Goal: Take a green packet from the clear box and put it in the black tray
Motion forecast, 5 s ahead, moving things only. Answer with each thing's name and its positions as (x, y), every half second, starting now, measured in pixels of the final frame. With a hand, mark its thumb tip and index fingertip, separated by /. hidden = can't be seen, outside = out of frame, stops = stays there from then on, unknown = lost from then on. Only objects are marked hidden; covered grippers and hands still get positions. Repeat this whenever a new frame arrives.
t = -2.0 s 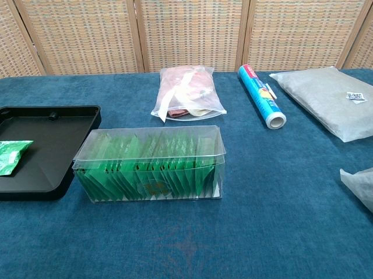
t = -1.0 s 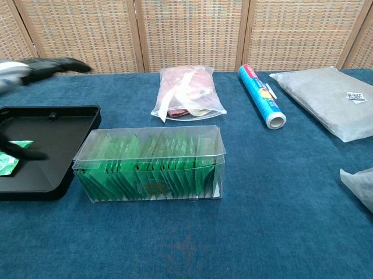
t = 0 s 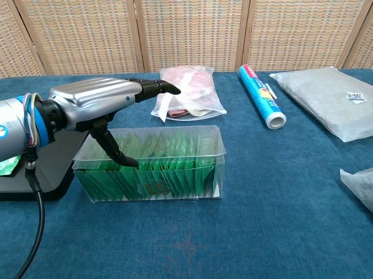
clear plastic box with hinged lid: (152, 163) (152, 162) (151, 158) (151, 151) (151, 143) (151, 139) (151, 137) (154, 138) (150, 126) (149, 126) (142, 121)
green packet: (141, 164) (141, 164) (141, 164) (141, 164) (141, 164) (141, 163) (142, 160) (145, 160) (144, 150) (143, 150) (136, 146)
five-fingered robot hand: (138, 165)/(180, 92) (147, 157)/(184, 96) (140, 130)/(168, 78) (133, 118)/(152, 84) (132, 101)/(149, 77) (132, 98)/(142, 90) (131, 98)/(136, 101) (132, 100)/(139, 100) (124, 91)/(138, 72) (116, 91)/(130, 69) (102, 76)/(114, 55)

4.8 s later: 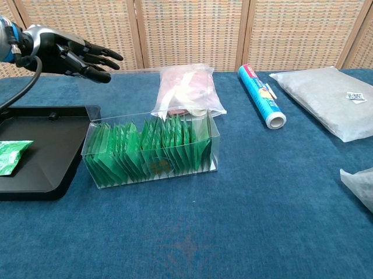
clear plastic box with hinged lid: (149, 125) (131, 116) (131, 115) (132, 115) (132, 123) stops
green packet: (143, 150) (125, 139) stops
five-fingered robot hand: (110, 79)/(122, 59) (91, 70)/(100, 51) (85, 69)/(92, 51) (81, 71)/(86, 53) (80, 71)/(84, 52) (80, 65)/(92, 35) (100, 99)/(118, 87) (108, 108)/(122, 98) (117, 115)/(128, 106) (122, 119)/(133, 111) (123, 122)/(132, 114)

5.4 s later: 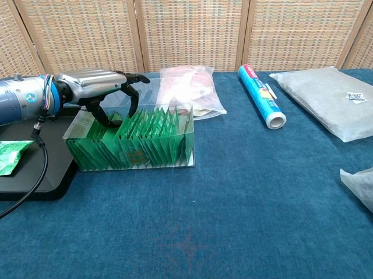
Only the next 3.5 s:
green packet: (125, 139) (125, 139) (126, 138) (126, 115) (85, 90) (36, 80) (3, 129) (6, 160)
five-fingered robot hand: (122, 123)/(130, 117) (126, 120)/(129, 120) (128, 117)/(130, 117) (125, 92)/(128, 91) (76, 66)/(79, 65) (27, 47)/(30, 45) outside outside

